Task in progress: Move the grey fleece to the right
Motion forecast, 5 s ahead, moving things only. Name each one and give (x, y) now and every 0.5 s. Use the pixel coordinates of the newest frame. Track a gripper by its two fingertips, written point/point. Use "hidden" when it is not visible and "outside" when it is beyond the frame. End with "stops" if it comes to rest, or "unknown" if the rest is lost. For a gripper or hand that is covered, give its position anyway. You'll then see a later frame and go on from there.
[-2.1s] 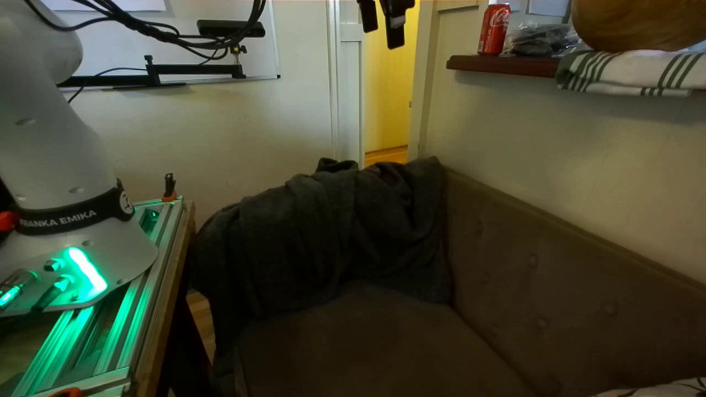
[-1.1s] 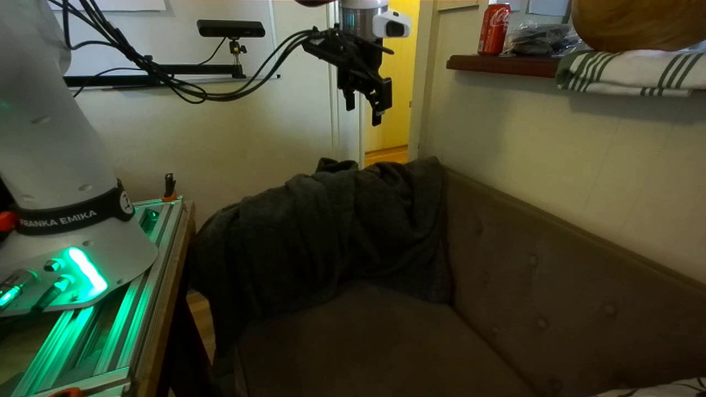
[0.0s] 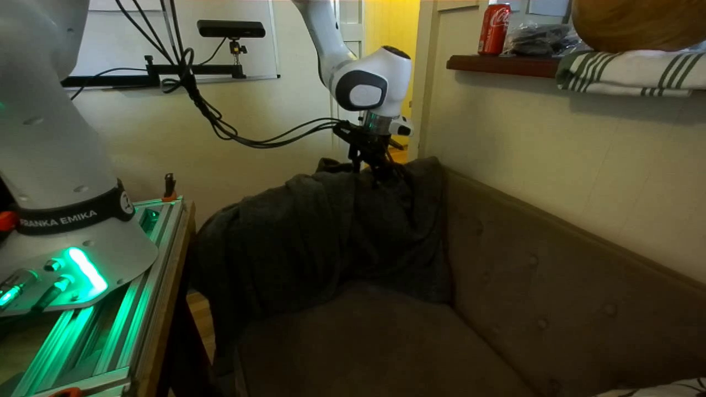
grey fleece blanket: (322, 240) (322, 240) (323, 239) (325, 238) (330, 241) (355, 246) (434, 272) (466, 284) (472, 286) (474, 287) (478, 288)
gripper: (375, 188)/(356, 176) (369, 181)/(362, 176) (366, 170)/(364, 169) (415, 160)/(414, 159) (436, 154)/(435, 153) (502, 168)/(500, 167) (683, 226)/(677, 223) outside outside outside outside

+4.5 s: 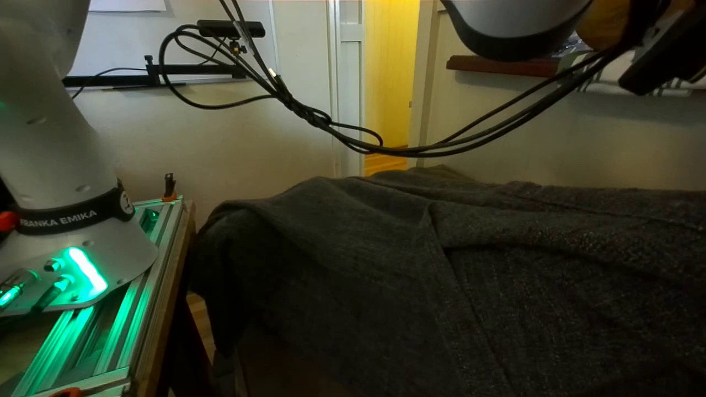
grey fleece blanket: (474, 287) (478, 288) (480, 297) (481, 308) (479, 315) (463, 318) (417, 320) (390, 313) (372, 307) (365, 305) (364, 304)
gripper: outside outside outside outside outside outside outside outside outside/(680, 227) (562, 146)/(498, 127) (429, 139)/(389, 126)

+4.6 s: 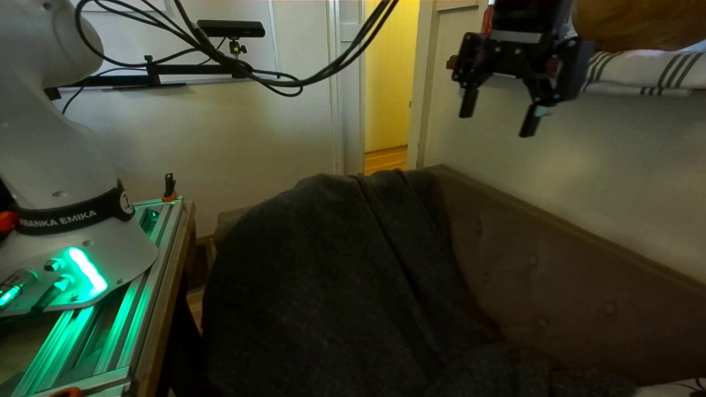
grey fleece blanket: (364, 304) (364, 304) (364, 304) (364, 304) (364, 304) (364, 304) (364, 304) (364, 304) (366, 304) (373, 307) (392, 318)
gripper: (527, 136)/(469, 120) (415, 143)/(376, 132) (399, 150)/(361, 141) (385, 148)/(351, 140) (381, 164)/(353, 161) (378, 182)/(357, 182) (373, 183)/(364, 183) (384, 180)/(383, 180) (428, 193)/(427, 193) (439, 196)/(437, 196) (555, 247)/(553, 247)

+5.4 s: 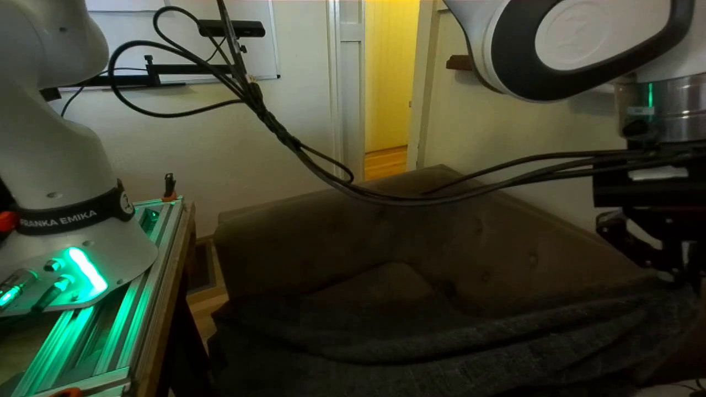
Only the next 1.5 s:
grey fleece blanket: (430, 360) (416, 362) stops
gripper: (690, 299)/(685, 299) outside/(677, 289) (512, 210)/(474, 206) (450, 197)/(405, 180)

